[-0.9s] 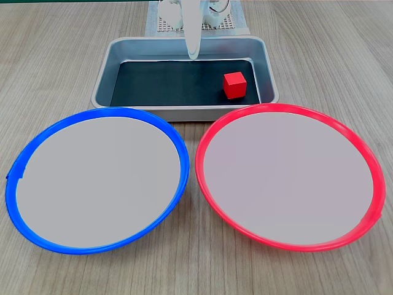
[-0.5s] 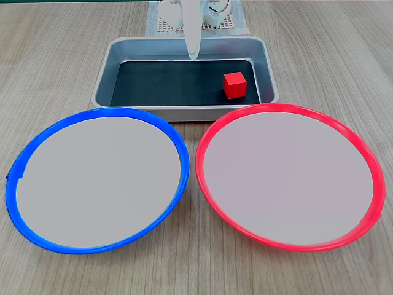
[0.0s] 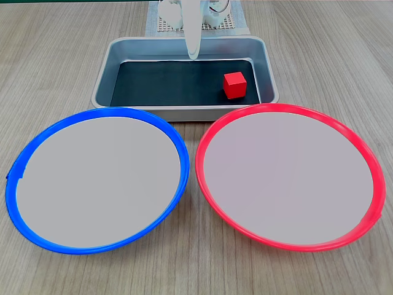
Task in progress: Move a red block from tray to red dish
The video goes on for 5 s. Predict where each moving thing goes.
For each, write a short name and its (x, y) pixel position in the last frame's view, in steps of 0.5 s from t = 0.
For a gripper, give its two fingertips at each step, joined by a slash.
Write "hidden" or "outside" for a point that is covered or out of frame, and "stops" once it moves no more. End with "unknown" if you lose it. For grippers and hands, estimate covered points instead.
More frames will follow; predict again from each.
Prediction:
red block: (235, 85) (235, 85) (234, 84) (233, 83) (239, 103) (256, 153) (272, 203) (276, 203) (281, 203) (284, 203) (284, 203)
white robot gripper: (193, 58)/(193, 53) (207, 39)/(207, 34) (213, 56)/(227, 68) (218, 70)/(236, 89) (222, 88)/(240, 104) (230, 120)/(255, 135) (239, 151)/(270, 167) (218, 119)/(238, 127) (198, 86)/(206, 87) (182, 60)/(181, 55) (182, 59)/(181, 54)

